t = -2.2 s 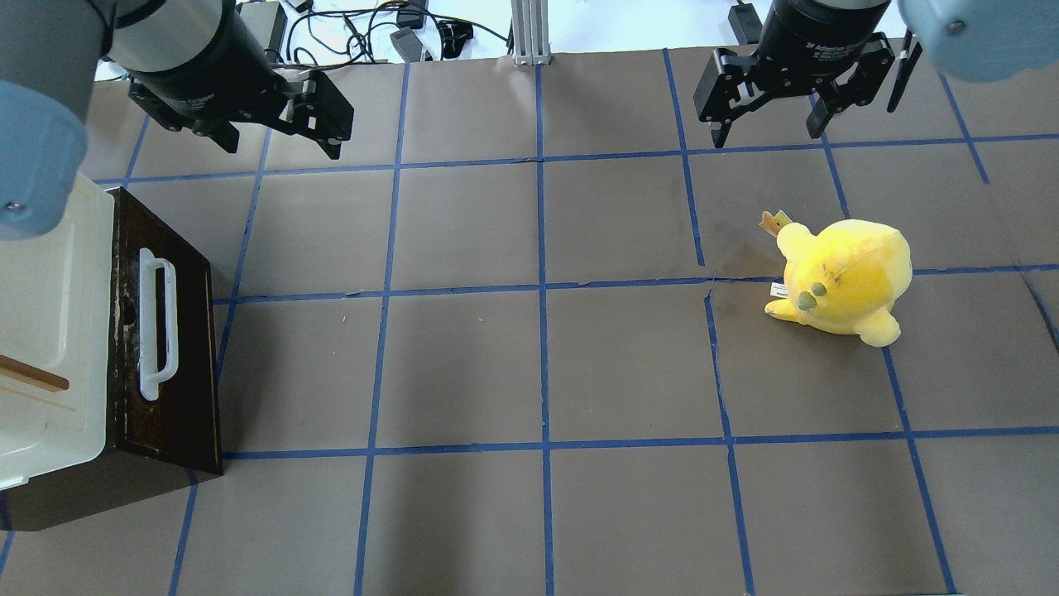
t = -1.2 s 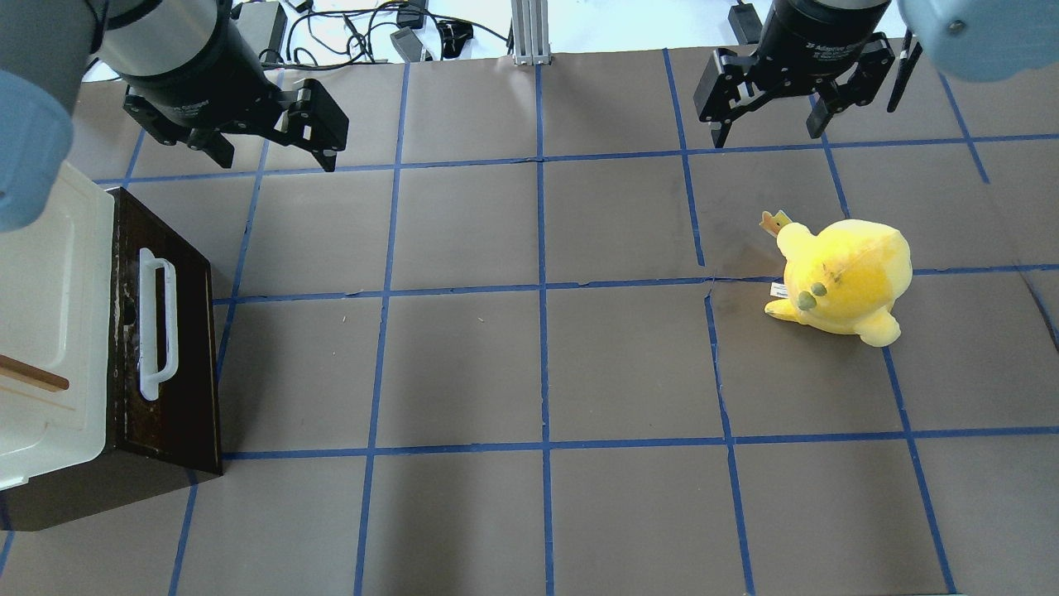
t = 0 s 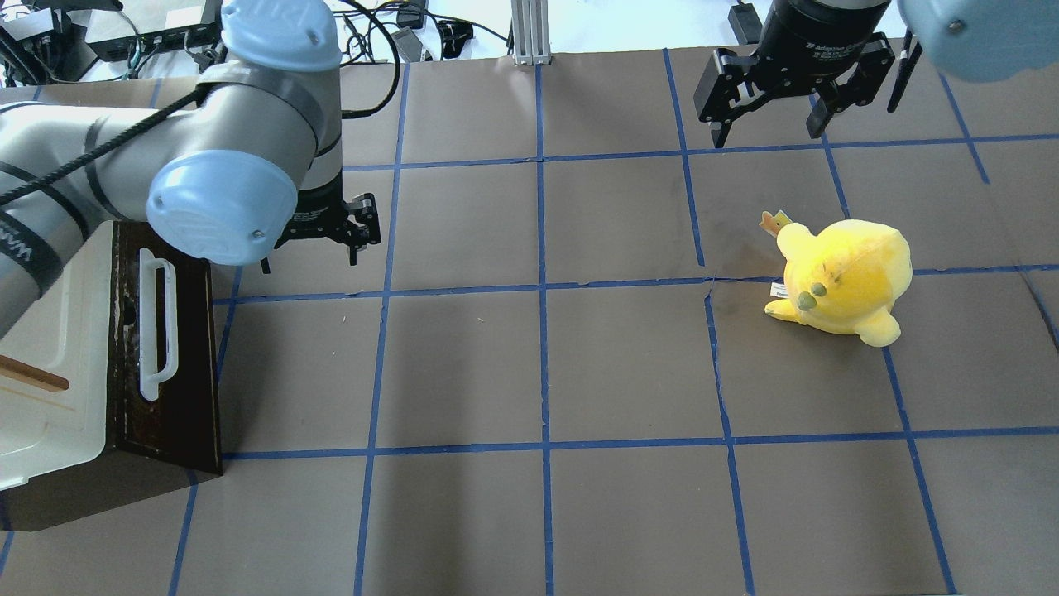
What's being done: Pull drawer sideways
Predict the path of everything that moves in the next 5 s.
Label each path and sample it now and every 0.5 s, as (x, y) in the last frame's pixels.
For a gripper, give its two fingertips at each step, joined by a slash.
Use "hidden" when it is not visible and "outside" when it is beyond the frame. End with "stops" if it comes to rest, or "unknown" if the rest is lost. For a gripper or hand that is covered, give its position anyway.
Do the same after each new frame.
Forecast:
robot's left gripper: (271, 267)/(348, 259) (252, 262)/(328, 269) (236, 256)/(310, 269) (237, 256)/(310, 270) (237, 256)/(310, 269) (237, 256)/(310, 269) (237, 256)/(310, 270) (236, 261)/(309, 275) (227, 281)/(299, 295) (192, 277)/(258, 301) (168, 265)/(227, 302)

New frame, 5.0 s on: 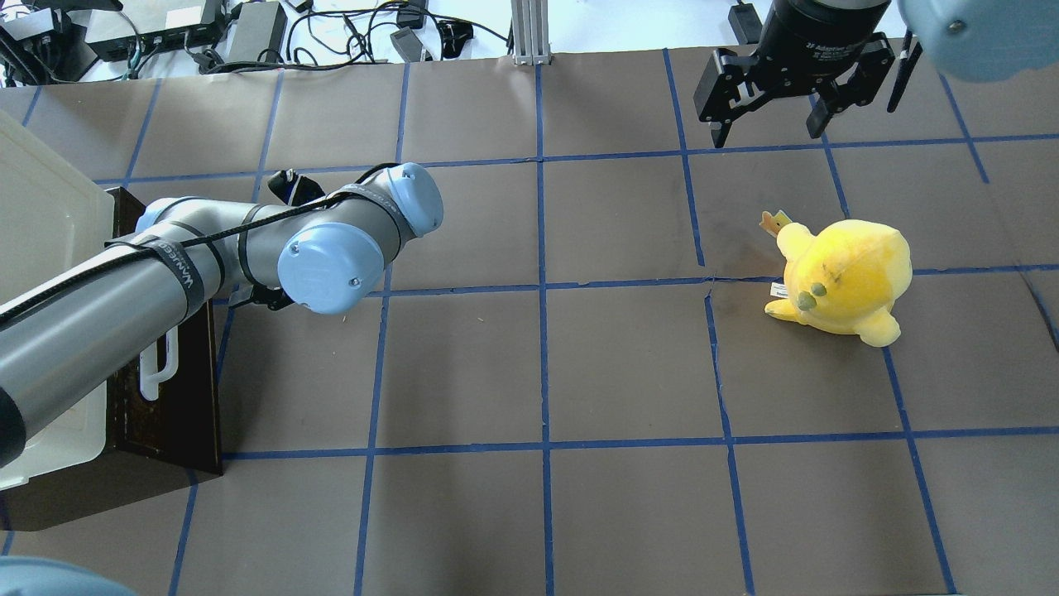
robot's left gripper: (169, 264)/(228, 301) (160, 281)/(217, 319) (147, 297)/(205, 333) (142, 298)/(197, 333) (142, 299)/(190, 330) (131, 305)/(177, 332) (131, 304)/(176, 332) (134, 303)/(179, 331) (136, 307)/(174, 330) stops

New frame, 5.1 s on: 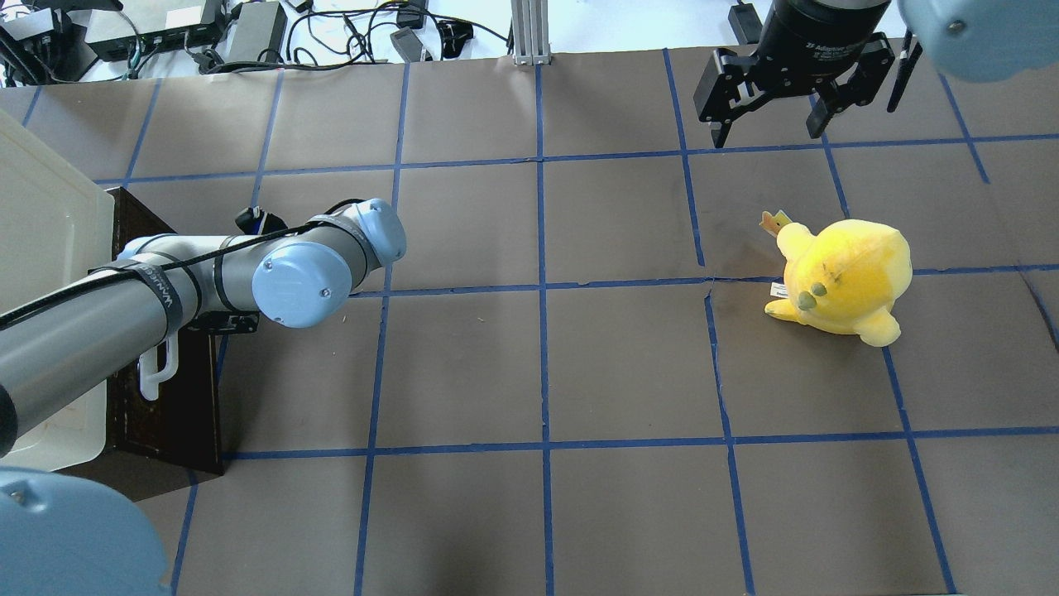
dark wooden drawer with white handle: (109, 334) (109, 334) (109, 334) (109, 334) (109, 334) (114, 332) (124, 328) (139, 325) (157, 323) (171, 320) (179, 319)
robot's left gripper: (143, 312)/(167, 327) (146, 313)/(168, 327) (149, 313)/(170, 326) (153, 316)/(168, 325) (154, 314)/(168, 323) (157, 309)/(171, 318) (170, 305)/(183, 314) (185, 300)/(199, 309) (209, 294)/(222, 304) (225, 292)/(237, 301) (234, 292)/(246, 301)

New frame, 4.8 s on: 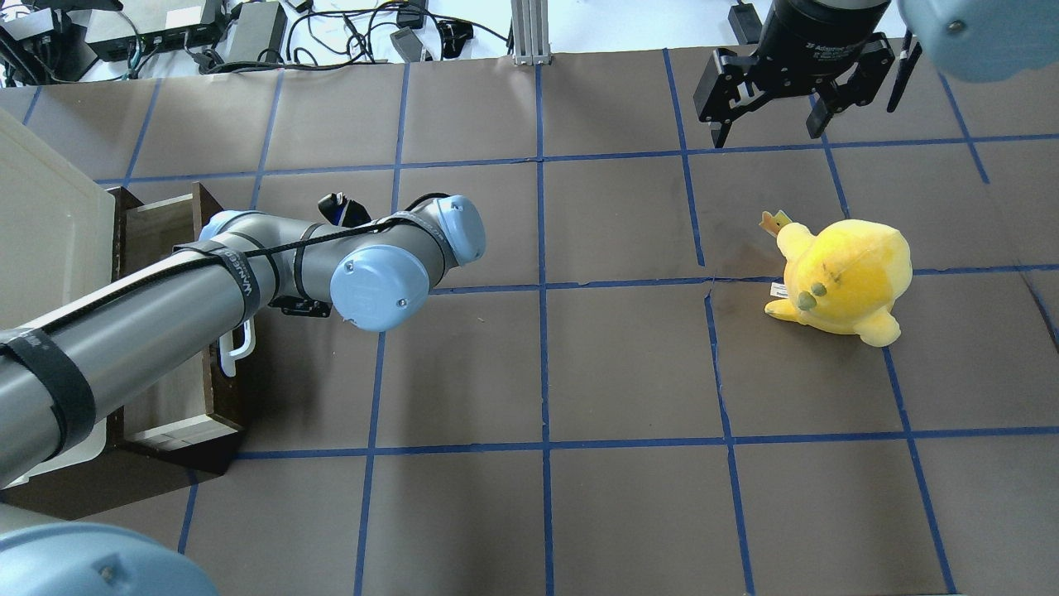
robot's left gripper: (231, 293)/(244, 302) (239, 288)/(252, 297) (241, 287)/(255, 297) (235, 282)/(265, 303) (250, 270)/(293, 297) (304, 265)/(369, 285) (308, 230)/(388, 244) (289, 202)/(378, 206) (272, 189)/(358, 188) (248, 166)/(333, 162) (241, 185)/(328, 181)

